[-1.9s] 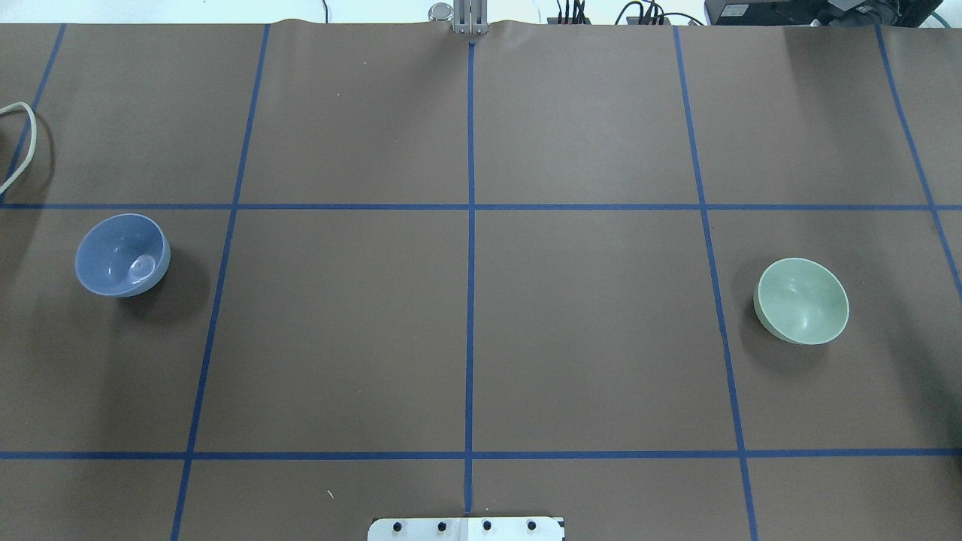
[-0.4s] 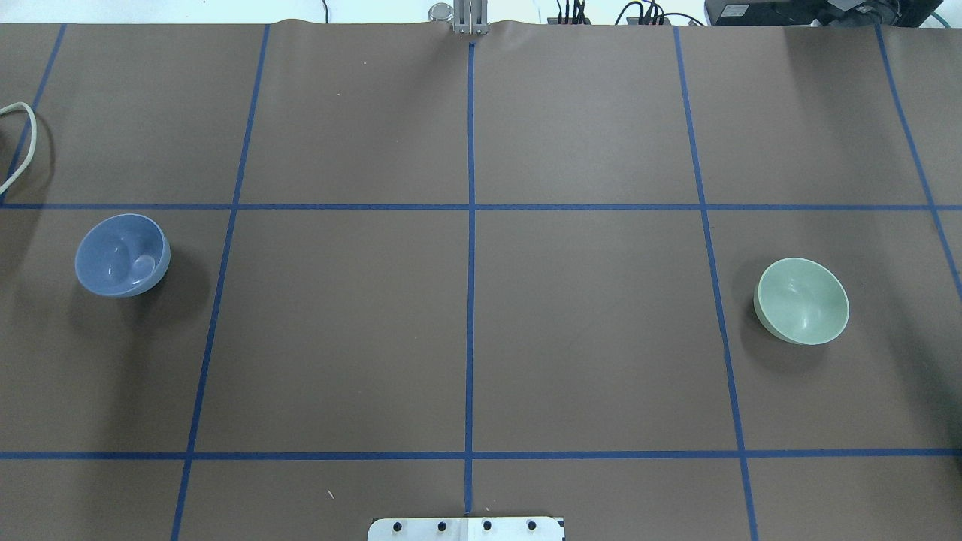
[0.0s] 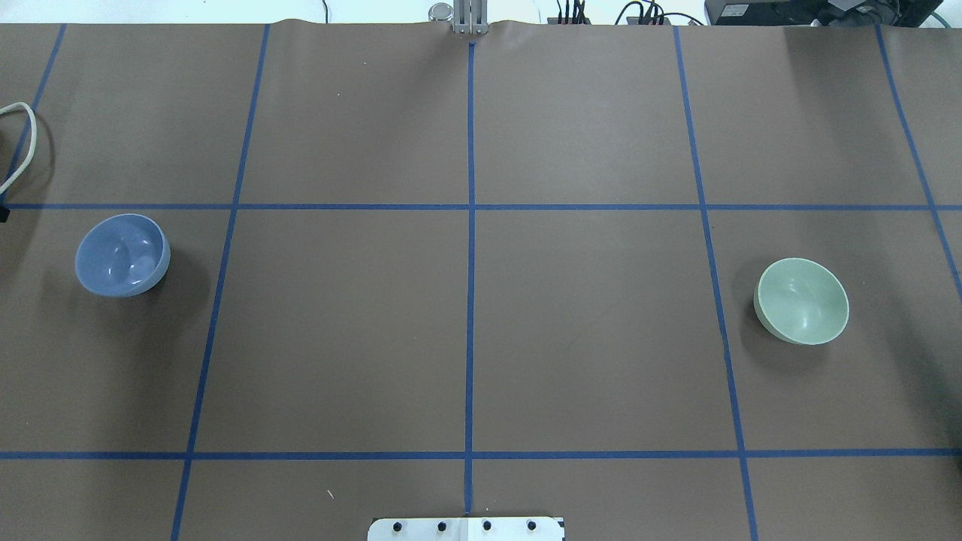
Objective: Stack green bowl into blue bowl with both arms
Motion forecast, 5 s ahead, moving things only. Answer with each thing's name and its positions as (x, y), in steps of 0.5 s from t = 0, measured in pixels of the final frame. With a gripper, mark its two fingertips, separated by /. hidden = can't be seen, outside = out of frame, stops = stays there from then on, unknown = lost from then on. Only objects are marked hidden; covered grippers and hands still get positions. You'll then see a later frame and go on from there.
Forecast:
blue bowl: (123, 255) (123, 255) (123, 255) (123, 255) (123, 255) (124, 255) (132, 255) (168, 235) (210, 215) (323, 211) (410, 225)
robot's left gripper: outside/(3, 217) outside/(50, 212) (46, 222)/(96, 222) (61, 232)/(109, 231) (81, 244)/(115, 245) (86, 250)/(118, 251) (95, 255)/(106, 255) (112, 249)/(115, 249) (173, 228)/(175, 227) (287, 232)/(289, 231) (368, 243)/(371, 242)
robot's right gripper: outside outside outside outside outside outside outside outside (944, 236)/outside (913, 240)/outside (905, 240)/(960, 237)

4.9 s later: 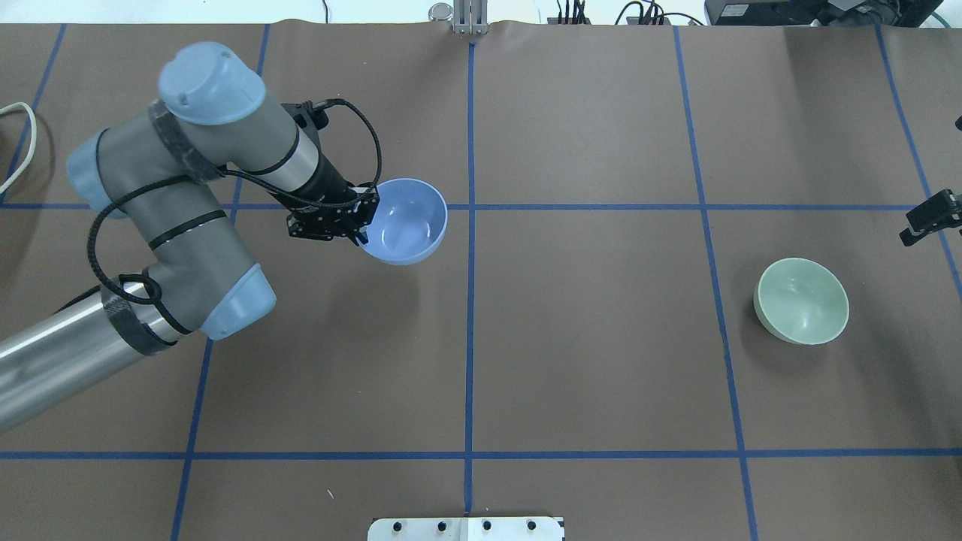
blue bowl: (403, 221) (446, 245) (461, 256) stops
robot's left gripper: (360, 238)/(363, 237) (406, 259)/(409, 258) (419, 266)/(423, 265) (417, 268)/(431, 264) (385, 251)/(437, 236) (316, 178)/(370, 161) (265, 140)/(320, 125) (257, 140)/(312, 126) stops
robot's right gripper: (905, 241)/(960, 237) (899, 240)/(954, 236) (897, 240)/(951, 236) (896, 241)/(950, 237) (893, 238)/(947, 233) (846, 210)/(898, 201) (823, 217)/(872, 205) (834, 250)/(879, 235) (830, 277)/(871, 261) (816, 293)/(851, 276) (813, 297)/(844, 281)

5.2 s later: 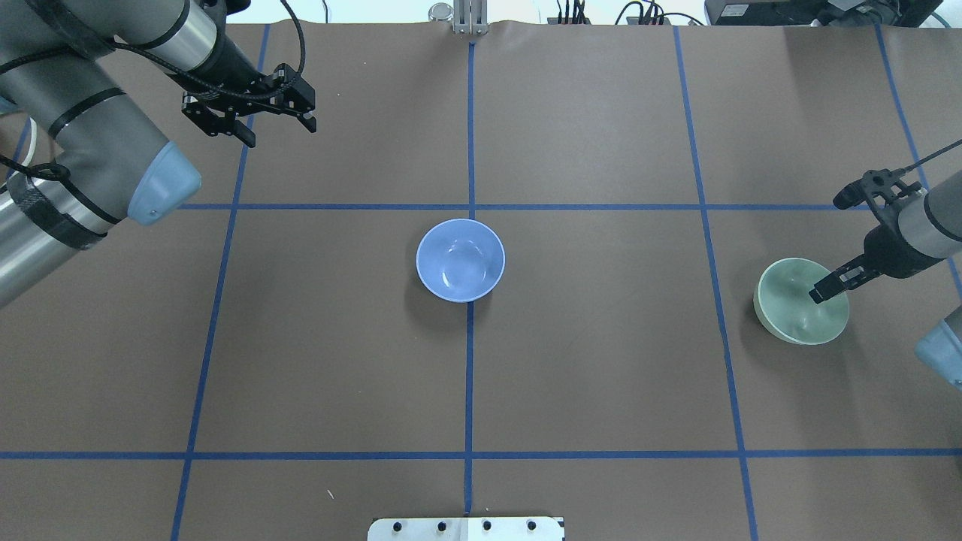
green bowl: (801, 301) (798, 304) (792, 306) (787, 304) (771, 292) (720, 260) (651, 218) (561, 212) (507, 223) (484, 235) (460, 248)
robot's left gripper: (256, 141)/(311, 128) (256, 142)/(311, 128) (255, 142)/(311, 129) (255, 142)/(311, 129) (253, 143)/(308, 131) (246, 144)/(301, 133) (206, 135)/(261, 128) (167, 134)/(221, 131) (155, 138)/(208, 137) stops
robot's right gripper: (814, 298)/(842, 283) (816, 297)/(827, 292) (818, 293)/(820, 292) (815, 291)/(816, 290) (799, 280)/(801, 279) (763, 255)/(765, 254) (694, 211)/(696, 211) (603, 214)/(605, 214) (524, 222)/(527, 222) (505, 238)/(508, 238) (498, 250)/(501, 250)

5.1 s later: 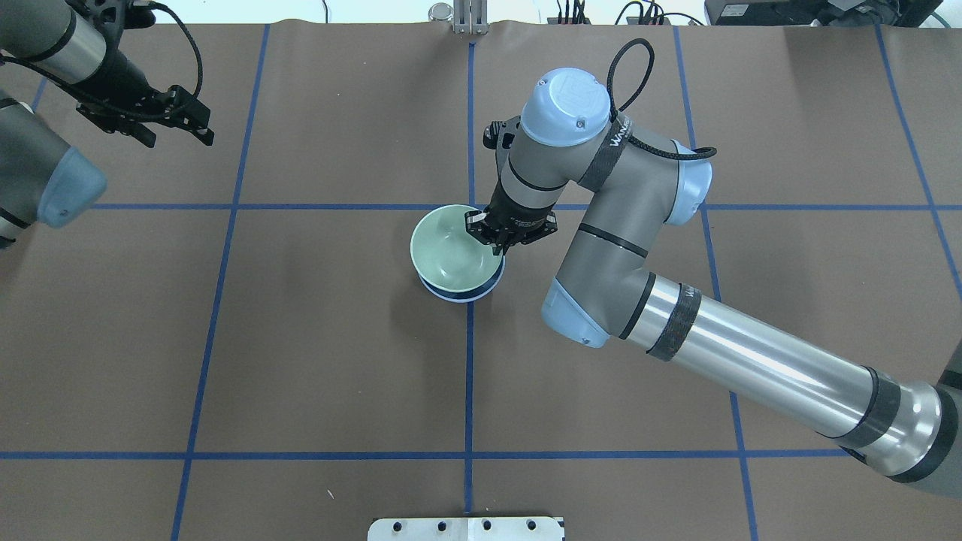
robot's left gripper: (155, 141)/(209, 140) (156, 143)/(209, 142) (156, 143)/(210, 142) (156, 143)/(210, 142) (157, 143)/(210, 141) (156, 144)/(210, 142) (156, 143)/(210, 142) (157, 142)/(211, 141) (146, 132)/(201, 130) (60, 91)/(117, 95) outside/(22, 71)
robot's right gripper: (498, 251)/(500, 251) (495, 255)/(498, 255) (497, 254)/(500, 254) (498, 258)/(501, 258) (497, 261)/(499, 261) (485, 261)/(510, 259) (473, 255)/(528, 251) (477, 215)/(534, 214) (549, 174)/(602, 176) (688, 121)/(741, 126) (837, 136)/(892, 136)

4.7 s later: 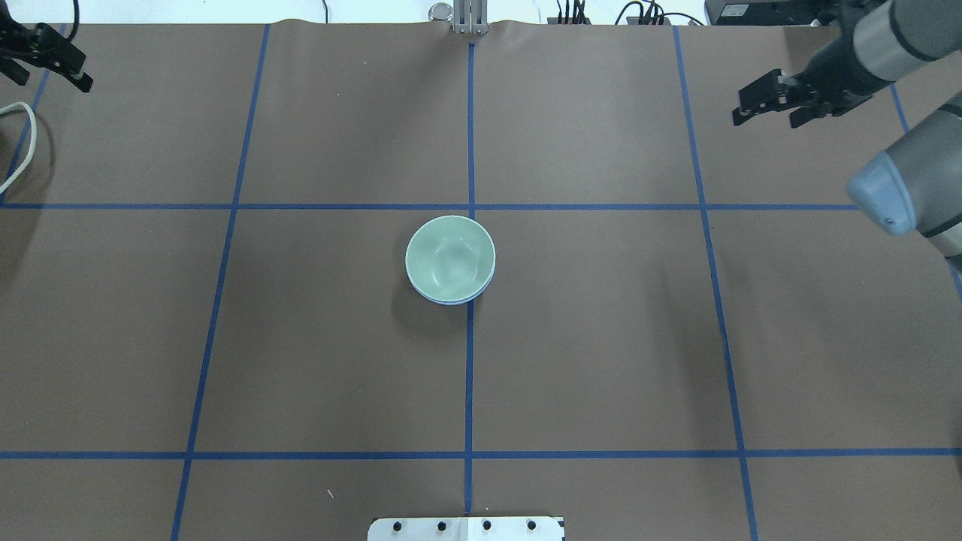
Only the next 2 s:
robot's left gripper: (24, 79)/(83, 86) outside outside outside outside
robot's right gripper: (739, 121)/(791, 123) (877, 152)/(935, 149) outside outside outside

